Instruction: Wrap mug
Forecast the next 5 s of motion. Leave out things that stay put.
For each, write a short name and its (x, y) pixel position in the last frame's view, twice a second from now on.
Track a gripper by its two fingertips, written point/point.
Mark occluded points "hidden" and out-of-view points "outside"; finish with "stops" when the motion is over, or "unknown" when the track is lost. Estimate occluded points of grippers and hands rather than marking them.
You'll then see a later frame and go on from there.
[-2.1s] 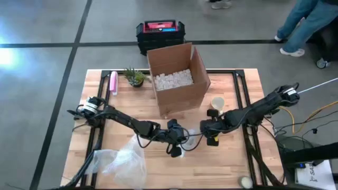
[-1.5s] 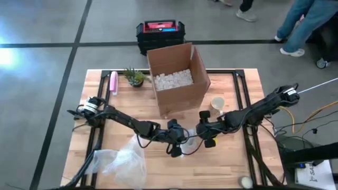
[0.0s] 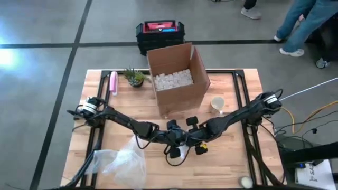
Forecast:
left gripper: (182, 140)/(182, 143) (182, 140)/(182, 143) (183, 139)/(182, 142) (183, 139)/(182, 143) (181, 138)/(180, 143) (177, 134)/(175, 143) (178, 141)/(177, 149) (183, 141)/(182, 147) (183, 141)/(182, 146) stops
right gripper: (183, 139)/(184, 142) (186, 136)/(187, 141) (190, 131)/(192, 139) (185, 136)/(187, 142) (184, 138)/(185, 141) (183, 138)/(184, 141) (183, 138)/(184, 141) (184, 138)/(185, 141) (183, 139)/(184, 142) (182, 140)/(183, 143) (181, 140)/(182, 144)

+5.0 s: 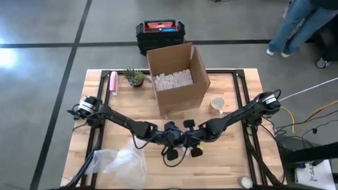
bubble-wrapped bundle: (183, 144) (183, 144) (183, 144) (183, 144) (183, 144) (184, 145) (185, 145) hidden (191, 133) hidden hidden
left gripper: (181, 141)/(180, 144) (181, 141)/(181, 144) (181, 141)/(181, 144) (181, 141)/(180, 144) (181, 140)/(180, 144) (173, 137)/(172, 142) (166, 133)/(164, 140) (163, 132)/(161, 139) stops
right gripper: (181, 140)/(182, 144) (182, 140)/(183, 144) (183, 134)/(186, 142) (183, 135)/(186, 143) (183, 136)/(186, 144) (181, 139)/(183, 145) (179, 142)/(181, 147) (178, 143)/(180, 147) (181, 138)/(183, 142) (183, 134)/(185, 138) (184, 130)/(185, 134)

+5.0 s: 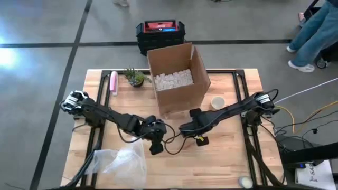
bubble-wrapped bundle: hidden (199, 131) (198, 132) (199, 129) (200, 125) (199, 115) (194, 96) (183, 78) (175, 79) (173, 81) (175, 82)
left gripper: (163, 132)/(161, 140) (163, 132)/(161, 140) (163, 132)/(161, 140) (163, 133)/(161, 140) (163, 133)/(161, 140) (163, 133)/(161, 140) (164, 133)/(161, 140) (164, 135)/(161, 142) (163, 135)/(161, 142) (164, 135)/(163, 141) (167, 121)/(167, 126)
right gripper: (184, 130)/(185, 134) (196, 125)/(198, 128) (194, 131)/(195, 135) (196, 128)/(197, 132) (198, 125)/(199, 129) (199, 117)/(199, 121) (196, 102)/(196, 106) (182, 80)/(183, 84) (170, 75)/(173, 79) (166, 75)/(175, 82) (184, 64)/(182, 75)

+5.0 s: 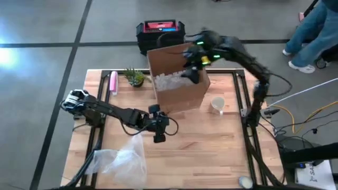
clear bubble wrap sheet: (121, 163) (121, 163) (121, 163) (121, 163) (121, 163) (121, 162) (124, 161) (137, 159) (151, 157) (157, 161) (160, 161)
left gripper: (167, 121)/(167, 126) (164, 111)/(166, 115) (161, 106)/(162, 110) (148, 124)/(147, 131) (132, 145)/(124, 153) (128, 149)/(117, 157) (126, 151)/(119, 157) (132, 152)/(128, 157) (139, 154)/(137, 156) (135, 152)/(133, 154) (135, 152)/(133, 155)
right gripper: (184, 64)/(182, 75) (196, 72)/(195, 83) (206, 83)/(207, 92) (203, 110)/(206, 119) (189, 142)/(192, 151) (159, 155)/(162, 166) (141, 155)/(141, 164) (152, 159)/(152, 165) (162, 163)/(163, 166) (177, 171)/(179, 174) (190, 173)/(192, 182)

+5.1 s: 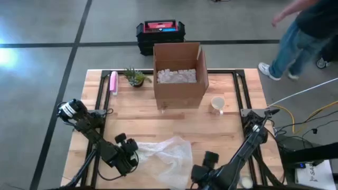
white mug: (218, 105) (218, 105) (218, 105) (218, 105) (218, 105) hidden hidden hidden hidden hidden (166, 154)
left gripper: (135, 152)/(133, 155) (135, 152)/(134, 155) (136, 152)/(134, 155) (135, 152)/(132, 158) (141, 146)/(136, 156) (146, 141)/(141, 152) (150, 138)/(139, 151) (150, 137)/(136, 151) (148, 140)/(134, 153) (144, 144)/(133, 156) (140, 149)/(132, 159)
right gripper: (192, 174)/(195, 184) (166, 164)/(167, 169) (175, 167)/(176, 171) (199, 176)/(200, 183) (203, 153)/(205, 162) (208, 116)/(210, 124) (212, 105)/(215, 109) (211, 109)/(214, 111) (200, 121)/(203, 124) (182, 141)/(184, 144) (163, 160)/(165, 164)

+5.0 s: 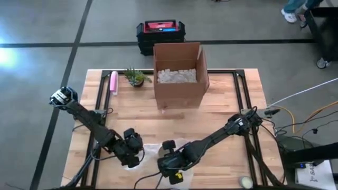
clear bubble wrap sheet: (160, 162) (160, 162) (160, 161) (160, 161) (158, 159) (157, 158) (155, 158) (154, 158) (153, 158) (152, 158) (151, 159)
left gripper: (140, 149)/(132, 159) (140, 149)/(132, 159) (140, 149)/(132, 159) (141, 149)/(133, 159) (145, 150)/(137, 161) (149, 150)/(142, 162) (150, 153)/(148, 158) (156, 153)/(155, 156) (161, 152)/(159, 155) stops
right gripper: (163, 160)/(165, 164) (161, 160)/(164, 165) (169, 157)/(172, 166) (177, 166)/(179, 172) (175, 163)/(177, 167) (172, 157)/(173, 159) (159, 155)/(159, 158) (162, 154)/(162, 158) (169, 152)/(170, 158) (168, 152)/(169, 158) (160, 154)/(160, 158)

